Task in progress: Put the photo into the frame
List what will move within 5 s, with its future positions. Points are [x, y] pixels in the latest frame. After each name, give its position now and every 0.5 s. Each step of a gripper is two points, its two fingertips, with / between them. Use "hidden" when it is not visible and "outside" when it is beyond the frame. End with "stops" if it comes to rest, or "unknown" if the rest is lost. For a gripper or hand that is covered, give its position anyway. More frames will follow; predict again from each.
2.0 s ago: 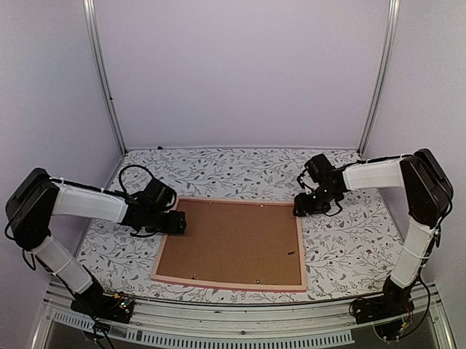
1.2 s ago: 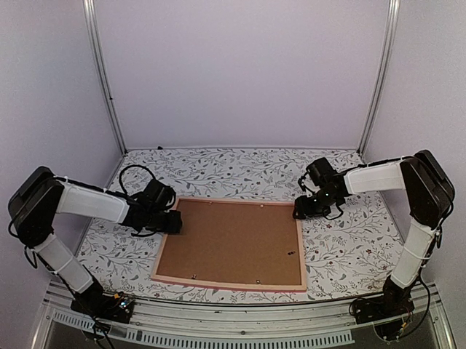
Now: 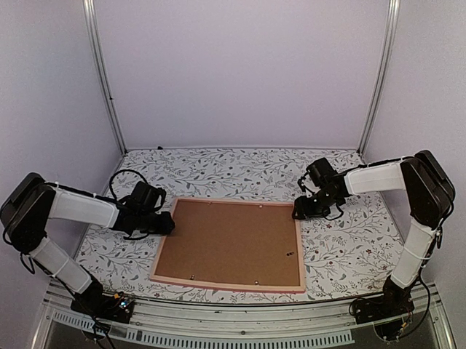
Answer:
pink picture frame: [232, 242] [232, 242] [232, 242] [232, 242] [232, 242] [232, 242] [230, 240] [229, 238] [227, 237] [227, 236] [227, 233]
robot's right gripper: [293, 216]/[307, 215] [293, 217]/[307, 216] [294, 219]/[308, 219] [292, 237]/[309, 236] [286, 254]/[305, 250] [287, 257]/[304, 252] [288, 256]/[303, 251] [288, 249]/[301, 246] [283, 244]/[298, 242] [284, 240]/[299, 239] [283, 236]/[298, 235]

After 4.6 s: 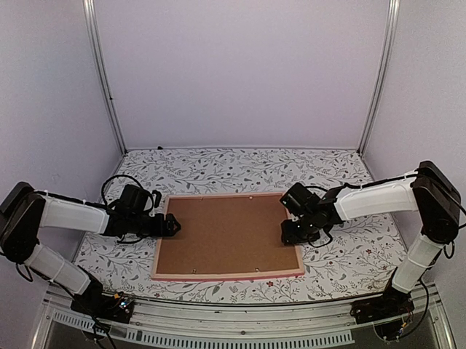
robot's right gripper: [283, 239]/[298, 237] [284, 234]/[298, 234] [284, 230]/[302, 230] [284, 225]/[301, 225] [286, 225]/[298, 225] [289, 225]/[299, 226] [290, 226]/[303, 227] [292, 226]/[302, 227] [295, 227]/[306, 228] stops

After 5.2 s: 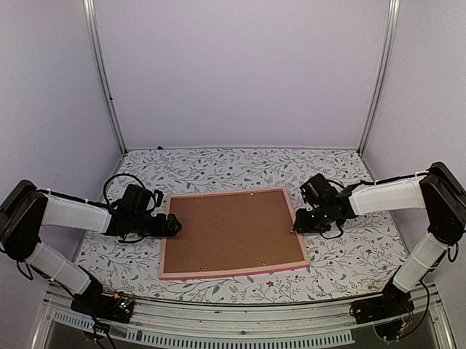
pink picture frame: [232, 232] [232, 232] [232, 232] [232, 232] [232, 232] [232, 232] [232, 233] [232, 233] [233, 233] [237, 234] [241, 235]
robot's left gripper: [160, 229]/[181, 227] [160, 229]/[181, 228] [160, 228]/[182, 227] [160, 228]/[182, 227] [160, 228]/[181, 227] [160, 228]/[181, 227] [160, 228]/[181, 227] [160, 229]/[181, 228] [166, 234]/[177, 232] [173, 244]/[183, 243] [173, 240]/[187, 239]

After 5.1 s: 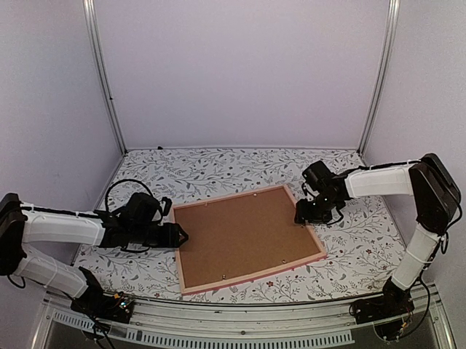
robot's right gripper: [296, 220]/[311, 221] [304, 221]/[316, 222] [304, 221]/[315, 222] [305, 222]/[315, 222] [306, 221]/[315, 221] [306, 221]/[315, 220] [301, 215]/[313, 214] [301, 221]/[312, 220] stops

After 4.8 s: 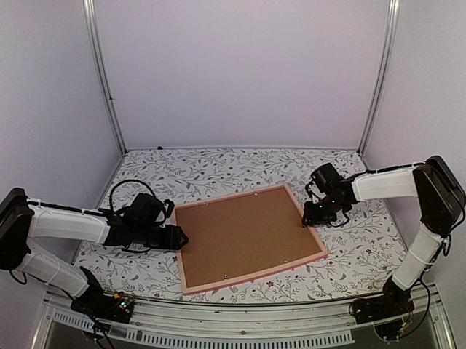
pink picture frame: [242, 235] [242, 235] [242, 235] [241, 234] [237, 232] [235, 231] [235, 231] [233, 232] [232, 231] [231, 229] [229, 225]
robot's left gripper: [172, 240]/[188, 241] [168, 240]/[188, 240] [168, 231]/[191, 232] [186, 225]/[208, 233] [232, 238]/[250, 255] [249, 256]/[262, 273] [254, 265]/[256, 269] [253, 266]/[254, 268] [253, 255]/[255, 258] [250, 258]/[251, 261] [248, 259]/[250, 263]
robot's right gripper: [304, 222]/[311, 222] [302, 222]/[314, 221] [306, 223]/[316, 223] [310, 230]/[319, 229] [303, 224]/[309, 224] [290, 203]/[301, 203] [297, 213]/[311, 212] [300, 215]/[317, 216] [299, 220]/[312, 226] [301, 221]/[306, 225] [301, 219]/[305, 222]

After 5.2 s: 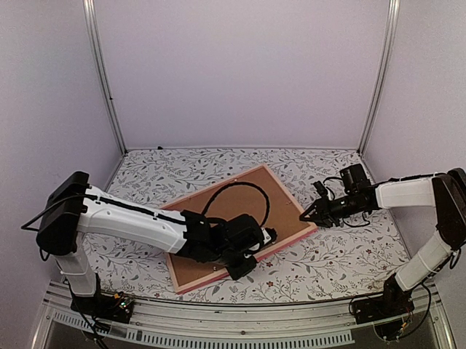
pink picture frame: [229, 223] [229, 220] [226, 217] [219, 219] [220, 213] [225, 191] [226, 181] [223, 184] [224, 203] [224, 219] [225, 227]
robot's left gripper: [246, 256]/[252, 265] [243, 242]/[258, 265] [242, 236]/[251, 251] [239, 232]/[243, 241] [240, 218]/[243, 226] [248, 166]/[253, 173] [228, 128]/[234, 130] [208, 139]/[211, 136] [198, 163]/[201, 160] [193, 184]/[195, 181] [187, 204]/[196, 191]
robot's right gripper: [301, 218]/[305, 222] [302, 216]/[305, 219] [302, 211]/[307, 216] [302, 197]/[308, 203] [313, 186]/[322, 192] [316, 187]/[325, 193] [316, 187]/[325, 193] [316, 187]/[325, 193] [315, 189]/[324, 195] [313, 194]/[321, 200] [312, 199]/[320, 205]

